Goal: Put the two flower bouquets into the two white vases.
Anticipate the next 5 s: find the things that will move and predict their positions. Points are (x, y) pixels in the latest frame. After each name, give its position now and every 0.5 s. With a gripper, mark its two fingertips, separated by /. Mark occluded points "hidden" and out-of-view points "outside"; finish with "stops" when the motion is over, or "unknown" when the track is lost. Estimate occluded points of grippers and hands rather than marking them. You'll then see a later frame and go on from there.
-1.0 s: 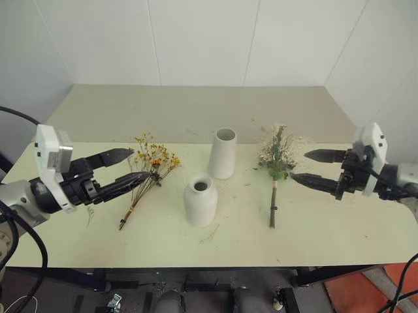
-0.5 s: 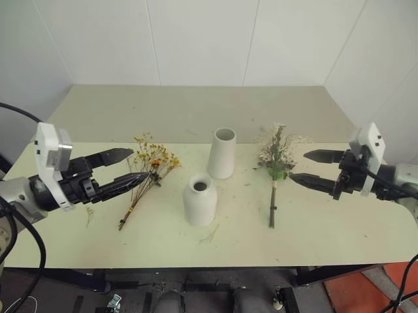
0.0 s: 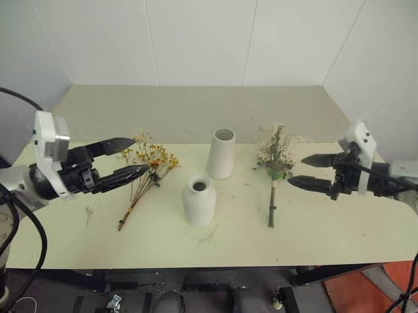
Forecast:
white and green flower bouquet: (276, 166) (276, 166) (276, 166) (273, 147) (265, 100) (256, 54) (245, 57) (233, 78) (224, 92) stops
left gripper: (136, 141)/(150, 168) (165, 132)/(174, 160) (167, 132)/(176, 159) (162, 136)/(173, 162) (151, 137)/(165, 160) (141, 139)/(157, 158) (133, 139)/(151, 158) (130, 141)/(148, 160) (125, 148)/(144, 166) (115, 175)/(135, 183) (142, 185)/(154, 193)
right gripper: (301, 160)/(287, 180) (282, 170)/(268, 186) (276, 175)/(269, 184) (271, 160)/(268, 163) (258, 116)/(255, 118) (246, 71)/(242, 73) (240, 78)/(231, 82) (238, 106)/(221, 112) (243, 126)/(224, 137) (257, 139)/(245, 162) (256, 141)/(246, 164)

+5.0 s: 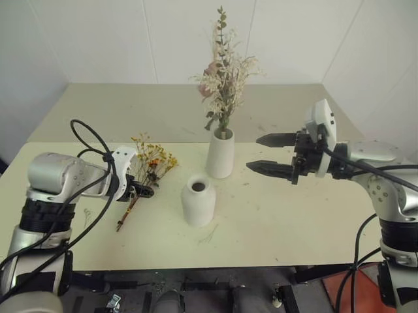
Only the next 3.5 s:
yellow flower bouquet: (146, 176) (146, 174) (135, 134) (160, 107) (184, 79) (204, 61) (210, 98) (217, 133)
left gripper: (142, 185)/(154, 193) (144, 194)/(146, 197) (134, 158)/(137, 160) (162, 135)/(165, 137) (189, 112)/(193, 114) (210, 98)/(214, 100) (212, 139)/(216, 141) (182, 158)/(197, 171)
right gripper: (256, 141)/(246, 164) (261, 140)/(250, 164) (264, 139)/(252, 162) (267, 142)/(255, 166) (270, 146)/(257, 169) (273, 149)/(259, 171) stops

